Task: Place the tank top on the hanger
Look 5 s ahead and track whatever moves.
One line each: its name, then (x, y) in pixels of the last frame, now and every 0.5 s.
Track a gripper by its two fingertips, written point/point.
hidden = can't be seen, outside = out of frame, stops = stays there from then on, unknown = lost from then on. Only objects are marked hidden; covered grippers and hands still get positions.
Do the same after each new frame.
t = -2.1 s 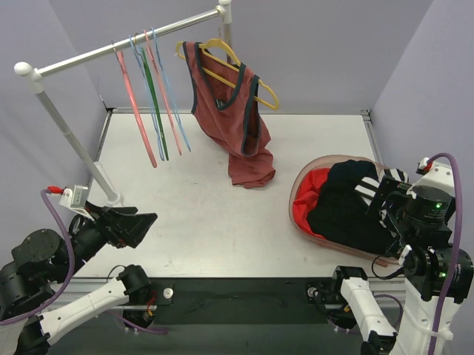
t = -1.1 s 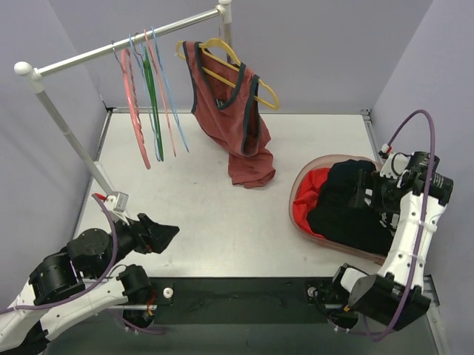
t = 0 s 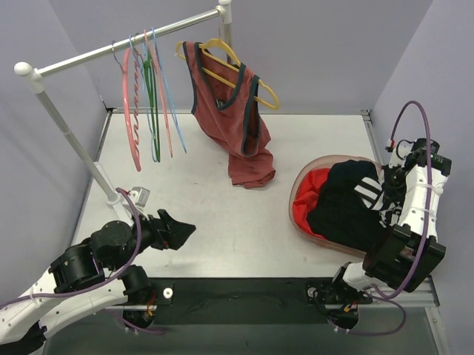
black and white striped tank top: (381, 198) (381, 198) (381, 198) (376, 194) (359, 188) (312, 164) (229, 160) (222, 193) (250, 203) (253, 204) (253, 200)
robot's left gripper: (175, 222)/(195, 225) (172, 222)/(190, 225) (167, 224)/(182, 225) (163, 221)/(177, 222) (152, 211)/(164, 214) (157, 211)/(172, 213) (152, 209)/(169, 210) (157, 215)/(175, 217) (178, 227)/(201, 229) (191, 232)/(213, 239) (200, 244)/(213, 249)
robot's right gripper: (385, 203)/(385, 203) (374, 198)/(397, 197) (379, 204)/(385, 203) (403, 174)/(403, 174) (395, 125)/(395, 125) (333, 84)/(333, 84) (233, 101)/(233, 101) (245, 143)/(245, 143) (276, 141)/(290, 133) (261, 204)/(264, 184) (280, 243)/(276, 220)

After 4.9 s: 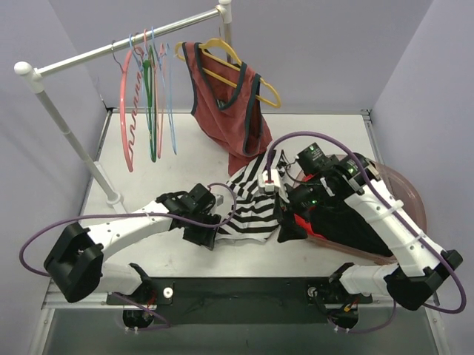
black and white striped tank top: (253, 200) (253, 199) (252, 198) (251, 197) (251, 196) (254, 199) (258, 204) (252, 212) (238, 224) stops
robot's left gripper: (200, 244)/(213, 248) (205, 243)/(210, 245) (211, 234)/(211, 234) (210, 239)/(210, 239) (210, 237)/(210, 237) (209, 231)/(209, 231) (206, 195)/(206, 195) (205, 201)/(205, 201) (215, 228)/(215, 228) (212, 219)/(212, 219) (210, 215)/(210, 215)
robot's right gripper: (278, 238)/(274, 216) (282, 263)/(275, 241) (267, 256)/(262, 243) (250, 241)/(251, 226) (256, 232)/(256, 231) (255, 199)/(255, 199) (291, 145)/(291, 145) (271, 168)/(271, 168) (270, 174)/(283, 159) (261, 244)/(260, 222) (258, 238)/(258, 221)

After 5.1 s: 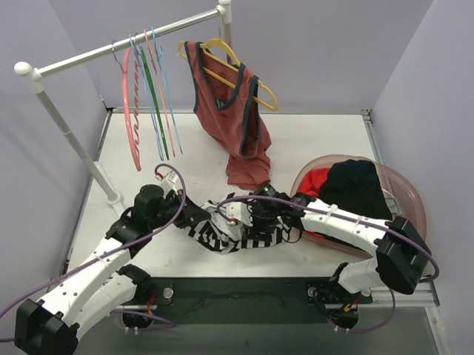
black and white striped tank top: (236, 226) (236, 226) (231, 218) (222, 225) (228, 236) (234, 246) stops
robot's left gripper: (210, 214)/(210, 214) (206, 214)/(206, 214) (190, 195)/(190, 195) (180, 194)/(180, 194) (201, 219)/(202, 218) (183, 212)/(198, 216) (162, 143)/(184, 146) (164, 116)/(190, 110) (158, 110)/(181, 105) (161, 116)/(179, 112) (170, 119)/(175, 118)
robot's right gripper: (256, 235)/(256, 220) (258, 222)/(258, 222) (281, 189)/(281, 189) (300, 181)/(300, 181) (278, 219)/(278, 218) (273, 197)/(279, 174) (279, 174)/(295, 161) (287, 181)/(302, 174) (290, 185)/(302, 181) stops

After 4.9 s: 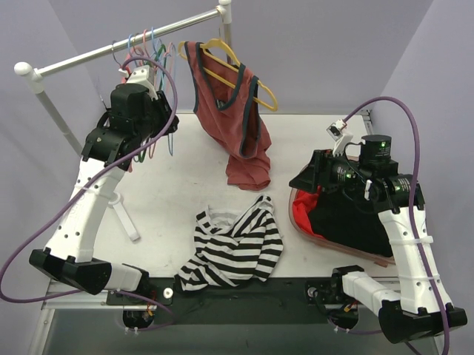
light blue wire hanger: (166, 93) (167, 82) (170, 73) (172, 105) (217, 173) (258, 214) (276, 222) (299, 217) (301, 221) (300, 219) (294, 211)
robot's left gripper: (167, 120)/(178, 118) (170, 110)/(170, 110) (170, 106)/(170, 106) (166, 142)/(166, 142) (193, 204)/(193, 204) (230, 243)/(230, 243) (237, 241)/(237, 241) (198, 221)/(215, 223) (192, 224)/(204, 221) (204, 219)/(204, 219) (206, 214)/(206, 214)
robot's right gripper: (292, 182)/(304, 180) (294, 182)/(306, 180) (296, 181)/(308, 180) (293, 191)/(302, 184) (305, 187)/(315, 161) (288, 209)/(291, 185) (282, 212)/(282, 211) (302, 211)/(302, 211) (303, 214)/(303, 214) (301, 213)/(301, 212) (296, 204)/(296, 204)

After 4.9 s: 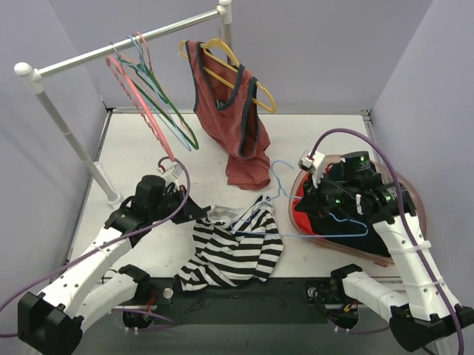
black and white striped tank top: (234, 246) (234, 247) (234, 247) (230, 249) (226, 250) (226, 250) (226, 250) (226, 250) (226, 250) (225, 251) (221, 253)
light blue wire hanger: (295, 212) (286, 204) (270, 207) (254, 209) (245, 199) (246, 205) (248, 204) (250, 203) (249, 204) (244, 210) (232, 218)
robot's left gripper: (206, 213)/(206, 213) (207, 222)/(207, 222) (208, 219)/(208, 219) (207, 222)/(208, 222) (195, 207)/(205, 216) (192, 206)/(202, 227) (203, 220)/(211, 239) (195, 212)/(206, 234) (200, 205)/(209, 229) (207, 220)/(207, 220) (190, 223)/(190, 224)
robot's right gripper: (296, 206)/(296, 206) (287, 194)/(287, 193) (275, 197)/(275, 196) (254, 203)/(254, 202) (243, 195)/(243, 195) (248, 203)/(248, 203) (248, 205)/(248, 204) (251, 206)/(251, 205) (252, 205)/(252, 205) (250, 208)/(250, 208) (255, 183)/(263, 177)

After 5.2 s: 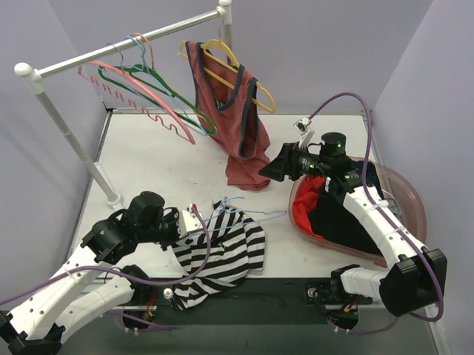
black and white striped tank top: (219, 254) (219, 254) (219, 254) (219, 254) (219, 254) (221, 251) (226, 244) (236, 233) (249, 221) (257, 217) (259, 220)
light blue wire hanger: (228, 220) (230, 234) (231, 234) (231, 235) (231, 235) (230, 225) (225, 199) (219, 182) (224, 185) (232, 189) (238, 192)
robot's left gripper: (188, 232)/(189, 233) (189, 238)/(189, 239) (188, 239)/(189, 240) (189, 239)/(189, 240) (189, 240)/(189, 241) (189, 236)/(189, 237) (188, 218)/(188, 219) (190, 214)/(190, 215) (195, 220)/(196, 221) (201, 223)/(201, 224) (208, 221)/(208, 221)
robot's right gripper: (260, 172)/(270, 170) (235, 195)/(244, 193) (218, 201)/(224, 201) (220, 197)/(229, 198) (222, 202)/(227, 203) (235, 202)/(235, 202) (277, 183)/(277, 183) (301, 174)/(301, 174) (314, 157)/(314, 157) (317, 148)/(317, 148) (302, 159)/(303, 158)

